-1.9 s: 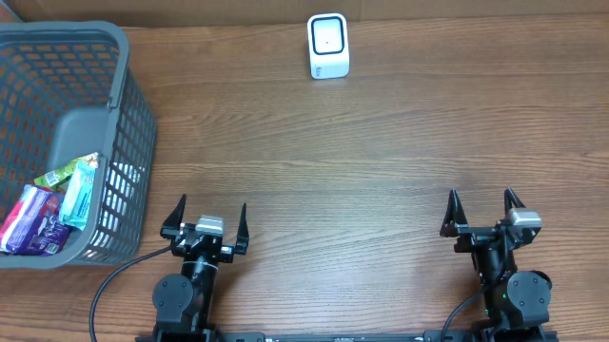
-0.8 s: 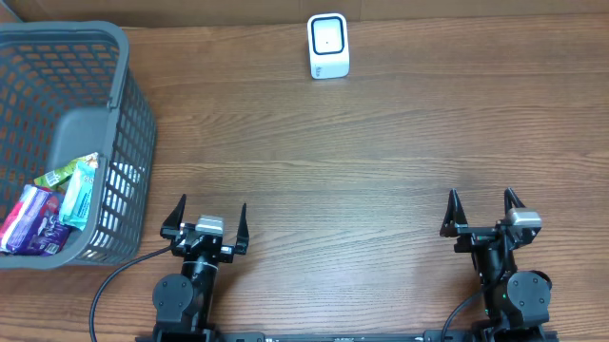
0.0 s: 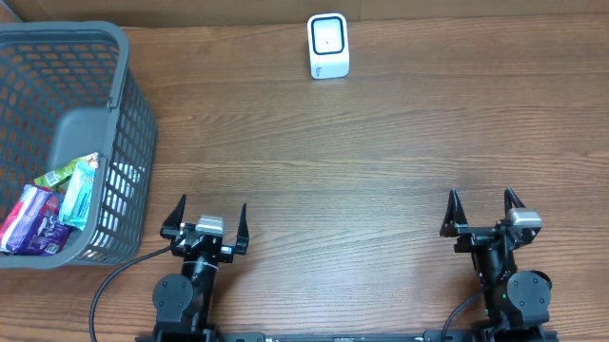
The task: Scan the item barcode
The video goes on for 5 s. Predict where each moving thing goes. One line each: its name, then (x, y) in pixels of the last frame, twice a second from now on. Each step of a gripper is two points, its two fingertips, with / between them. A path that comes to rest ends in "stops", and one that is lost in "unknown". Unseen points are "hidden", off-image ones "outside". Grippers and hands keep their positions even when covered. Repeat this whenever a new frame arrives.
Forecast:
left gripper: (185, 195)/(245, 203) (185, 195)/(245, 203) (185, 195)/(245, 203) (182, 195)/(243, 202) (182, 195)/(243, 202) (180, 194)/(242, 200) (178, 192)/(240, 198) (172, 182)/(236, 187) (165, 145)/(236, 154) (151, 102)/(229, 115) (119, 100)/(177, 118)
right gripper: (453, 189)/(508, 188) (453, 189)/(508, 188) (453, 189)/(508, 188) (453, 189)/(508, 188) (453, 189)/(508, 188) (453, 189)/(508, 188) (453, 189)/(508, 188) (457, 189)/(514, 189) (468, 190)/(530, 187) (465, 179)/(527, 169) (446, 165)/(486, 160)

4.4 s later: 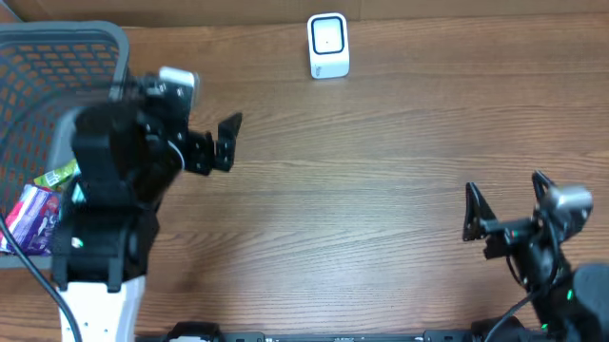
purple and red packet: (35, 221) (35, 221) (35, 221) (35, 221) (35, 221) (35, 221) (48, 198) (60, 175) (68, 141) (84, 81) (205, 82)
green snack packet: (67, 172) (67, 172) (67, 172) (67, 172) (67, 172) (67, 172) hidden hidden hidden (73, 155) (70, 157)
teal packet: (78, 195) (78, 195) (78, 195) (78, 195) (78, 195) (78, 195) (82, 191) (87, 187) (89, 183) (85, 176) (85, 176)
left gripper: (157, 103)/(240, 114) (126, 101)/(188, 117) (94, 99)/(136, 120) (63, 97)/(84, 123) (30, 106)/(50, 133) (69, 133)/(80, 160) (66, 137)/(80, 151) (64, 141)/(80, 143) (61, 132)/(78, 123) (81, 84)/(98, 62) (213, 93)/(222, 60)
right gripper: (469, 182)/(536, 171) (450, 168)/(494, 162) (430, 153)/(453, 152) (411, 139)/(411, 143) (411, 142)/(411, 145) (411, 139)/(411, 143) (411, 138)/(411, 142) (411, 137)/(411, 141) (411, 137)/(411, 141) (410, 137)/(410, 140) (406, 136)/(406, 140)

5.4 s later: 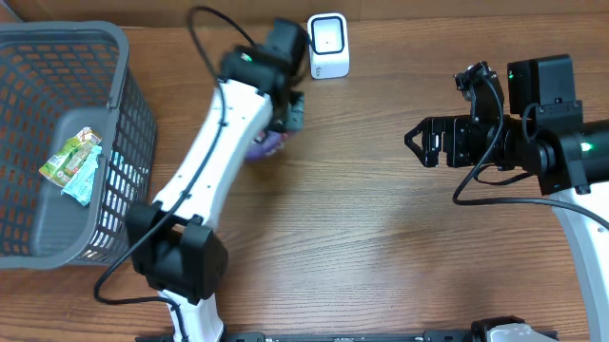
purple and red packet: (264, 135) (286, 149) (308, 164) (330, 179) stops
green snack packet: (70, 157) (70, 157) (70, 157) (70, 157) (70, 157) (70, 157) (71, 156) (75, 154) (84, 150) stops
left gripper: (284, 131)/(301, 127) (193, 121)/(210, 125) (102, 111)/(120, 123) (11, 101)/(29, 121) (46, 78)/(58, 100) (68, 88)/(79, 114) (76, 105)/(84, 127) (72, 112)/(82, 131) (65, 103)/(75, 124) (51, 85)/(68, 125) (68, 97)/(83, 133)

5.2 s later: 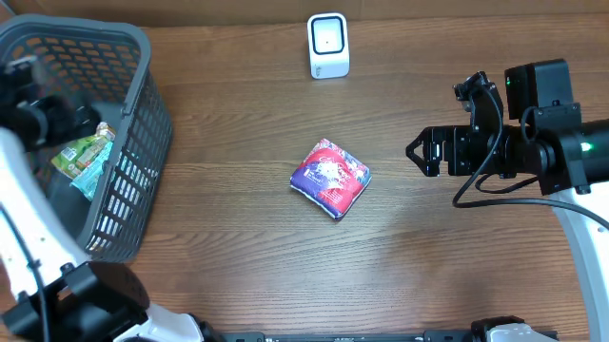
purple and red packet: (330, 179) (330, 179) (330, 179) (330, 179) (330, 179) (330, 179) (330, 179) (332, 179) (334, 180) (348, 187) (348, 187)
green snack packet: (84, 150) (84, 150) (84, 150) (84, 150) (87, 153) (65, 123) (115, 83) (201, 103) (294, 161) (299, 167) (299, 167)
teal packet: (94, 171) (94, 171) (94, 171) (94, 171) (102, 180) (106, 185) stops
left gripper: (88, 105)/(97, 131) (103, 108)/(112, 136) (108, 108)/(115, 137) (105, 112)/(107, 141) (102, 126)/(104, 151) (77, 103)/(79, 130) (127, 66)/(129, 107) (203, 90)/(214, 121) (282, 154)/(308, 156) (284, 129)/(324, 131) (157, 17)/(162, 49)

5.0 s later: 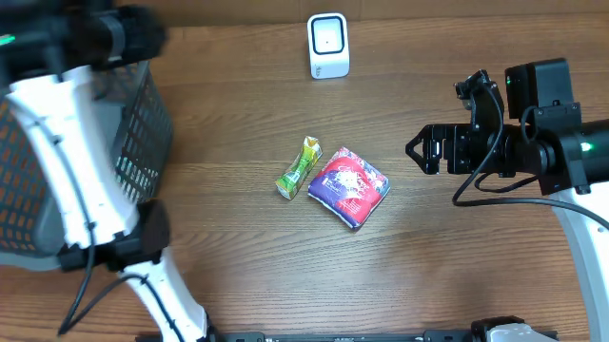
teal packet: (107, 185) (107, 185) (107, 185) (107, 179) (107, 165) (108, 155) (108, 152) (108, 152) (105, 152) (72, 95) (163, 102)
left gripper: (157, 17)/(162, 49) (2, 133)/(14, 146) (64, 145)/(64, 175) (100, 155)/(94, 190) (100, 153)/(96, 185) (106, 140)/(100, 174) (107, 140)/(100, 171) (108, 143)/(101, 171) (109, 140)/(101, 166) (84, 91)/(85, 121) (176, 87)/(176, 120)

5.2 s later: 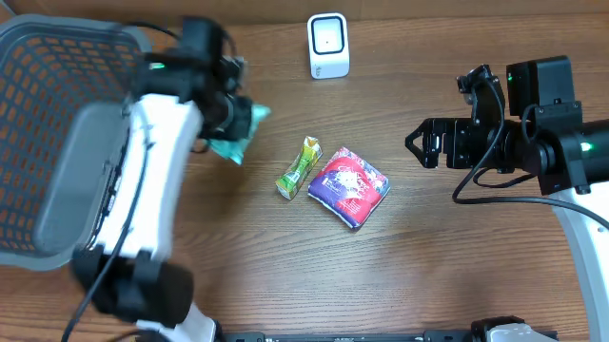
teal packet: (238, 132) (255, 189) stops
left gripper: (249, 106)/(244, 139) (274, 152)/(265, 171) (239, 93)/(238, 122) (217, 70)/(215, 101) (199, 62)/(196, 97) (179, 57)/(177, 92) (126, 34)/(128, 78) (25, 123)/(42, 148) (74, 147)/(73, 181) (89, 171)/(80, 207) (89, 179)/(82, 209)

